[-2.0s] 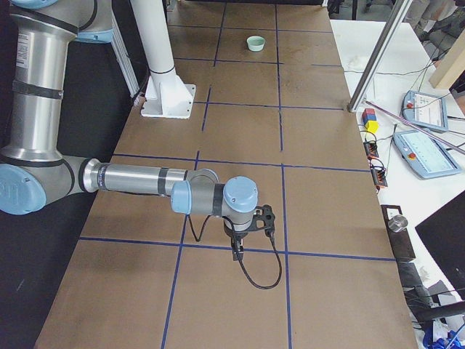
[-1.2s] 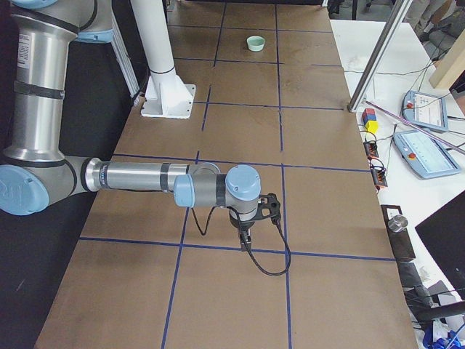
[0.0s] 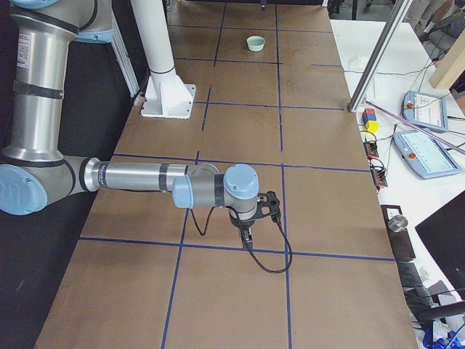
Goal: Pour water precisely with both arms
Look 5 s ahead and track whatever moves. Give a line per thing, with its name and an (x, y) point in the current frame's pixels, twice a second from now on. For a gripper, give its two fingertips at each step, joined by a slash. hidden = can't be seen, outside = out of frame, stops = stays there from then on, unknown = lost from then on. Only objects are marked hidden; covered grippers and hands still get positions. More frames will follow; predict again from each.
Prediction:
pale green bowl: (256, 44) (256, 44) (256, 44) (256, 44) (256, 45) (258, 61) (260, 78) (261, 95) (261, 98) stops
robot's left gripper: (265, 3)/(264, 9) (259, 21)/(260, 25) (256, 32)/(257, 37) (255, 36)/(255, 40) (256, 40)/(256, 40) (266, 44)/(266, 44) (268, 63)/(268, 63) (260, 88)/(261, 88) (260, 94)/(260, 95) (260, 94)/(260, 95) (262, 84)/(265, 91)

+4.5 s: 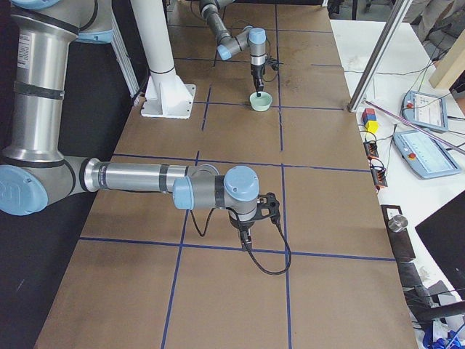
robot's left gripper: (260, 94)/(260, 95) (262, 82)/(266, 89) (266, 57)/(267, 65) (264, 50)/(264, 57) stops
robot's right gripper: (241, 220)/(245, 245) (241, 219)/(246, 244) (243, 212)/(248, 236) (246, 180)/(249, 202) (240, 156)/(241, 177) (235, 158)/(234, 176) (234, 168)/(232, 185) (235, 180)/(232, 198) (241, 185)/(238, 202) (246, 187)/(243, 204) (250, 188)/(246, 205)

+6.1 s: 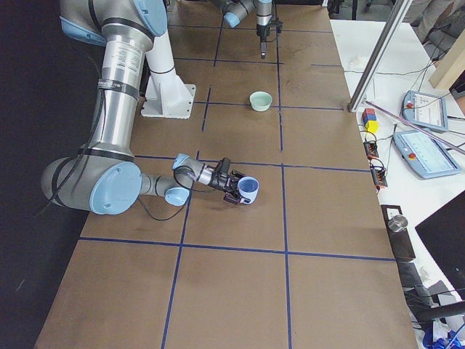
light blue cup: (248, 190) (252, 171) (255, 152) (258, 131) (261, 110) (263, 100) stops
robot's right gripper: (253, 187)/(250, 201) (254, 174)/(253, 186) (259, 149)/(260, 158) (262, 124)/(264, 129) (263, 106)/(266, 108) (263, 102)/(266, 103) (263, 101)/(268, 100) (264, 104)/(268, 101) stops

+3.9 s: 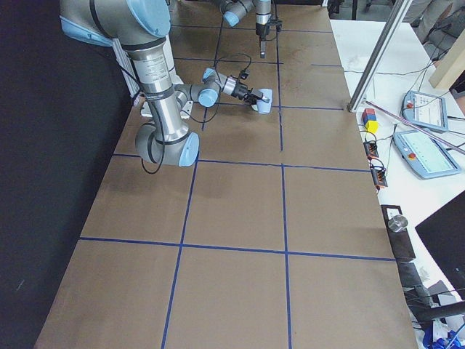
light blue cup: (264, 101) (264, 100) (263, 99) (263, 97) (264, 96) (264, 94) (266, 92) (269, 90) (271, 89) (275, 97) (280, 113)
robot's right gripper: (264, 106)/(269, 102) (264, 105)/(268, 100) (264, 105)/(268, 98) (264, 104)/(268, 98) (264, 103)/(268, 97) (264, 102)/(269, 95) (265, 96)/(269, 91) (268, 84)/(271, 85) (272, 87)/(276, 90) (276, 96)/(279, 102) (282, 113)/(281, 122)

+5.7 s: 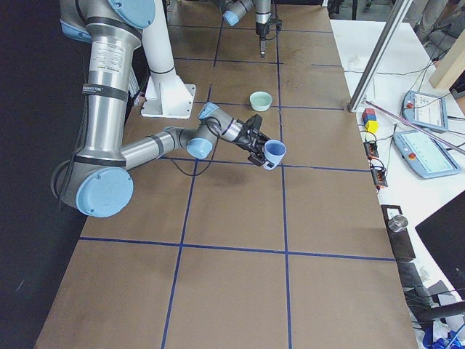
light blue cup: (273, 154) (270, 185) (269, 194) (269, 203) (267, 200) (266, 197) (264, 194) stops
robot's right gripper: (276, 154)/(274, 166) (274, 184)/(271, 198) (273, 198)/(269, 211) (273, 202)/(269, 216) (272, 198)/(268, 212) (269, 191)/(266, 205) (268, 190)/(265, 203) (267, 191)/(264, 205) (267, 189)/(263, 205) (267, 186)/(264, 203) (270, 180)/(266, 197)

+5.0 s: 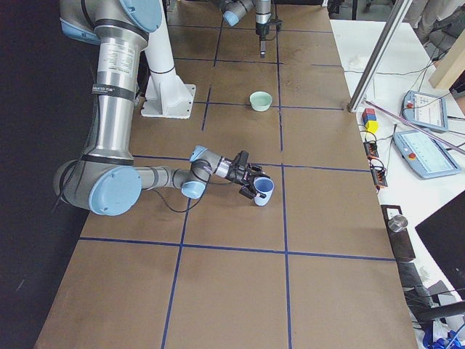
robot's left gripper: (263, 49)/(264, 56) (263, 49)/(264, 56) (263, 49)/(264, 56) (263, 49)/(264, 56) (263, 49)/(264, 56) (264, 52)/(265, 58) (265, 62)/(267, 69) (263, 72)/(265, 80) (261, 79)/(263, 87) (259, 85)/(263, 93) (259, 88)/(262, 96)
robot's right gripper: (270, 180)/(266, 197) (270, 180)/(266, 197) (269, 174)/(266, 191) (271, 167)/(268, 184) (280, 173)/(279, 190) (281, 188)/(284, 207) (278, 198)/(284, 220) (264, 204)/(270, 228) (256, 204)/(261, 229) stops

